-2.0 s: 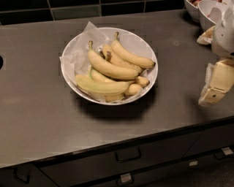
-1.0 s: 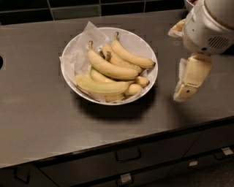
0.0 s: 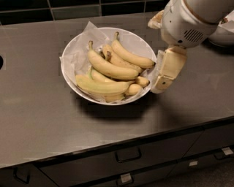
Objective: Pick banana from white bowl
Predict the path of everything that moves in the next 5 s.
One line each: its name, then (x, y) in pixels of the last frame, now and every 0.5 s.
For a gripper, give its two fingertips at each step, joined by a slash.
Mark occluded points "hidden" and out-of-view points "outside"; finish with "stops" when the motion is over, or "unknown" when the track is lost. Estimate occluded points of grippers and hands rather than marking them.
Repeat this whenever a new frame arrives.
robot gripper with beige fingers: (154, 91)/(150, 25) (143, 88)/(142, 24) (132, 85)/(134, 24) (115, 78)/(119, 29) (106, 76)/(112, 29) (100, 77)/(109, 35) (94, 77)/(106, 41) (92, 77)/(105, 43) (93, 76)/(105, 46) (95, 75)/(105, 50) (95, 75)/(105, 52)

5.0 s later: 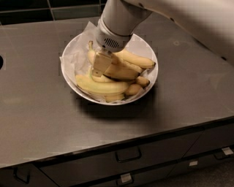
yellow banana: (110, 67) (110, 67) (110, 67) (110, 67) (110, 67) (110, 67) (110, 66) (111, 62) (111, 58) (112, 55) (114, 53)
robot gripper with beige fingers: (95, 75)/(105, 52) (96, 76)/(104, 53) (96, 75)/(104, 55) (96, 74)/(103, 57) (96, 72)/(103, 58) (96, 72)/(103, 59) (96, 72)/(102, 60) (99, 70)/(105, 56) (101, 66)/(107, 52) (105, 64)/(111, 49) (109, 64)/(115, 48)

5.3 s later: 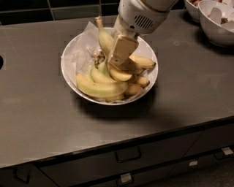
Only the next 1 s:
yellow banana: (115, 52) (112, 48) (109, 45)
robot gripper with beige fingers: (112, 64)/(118, 48) (110, 63)/(115, 46) (109, 62)/(113, 43)

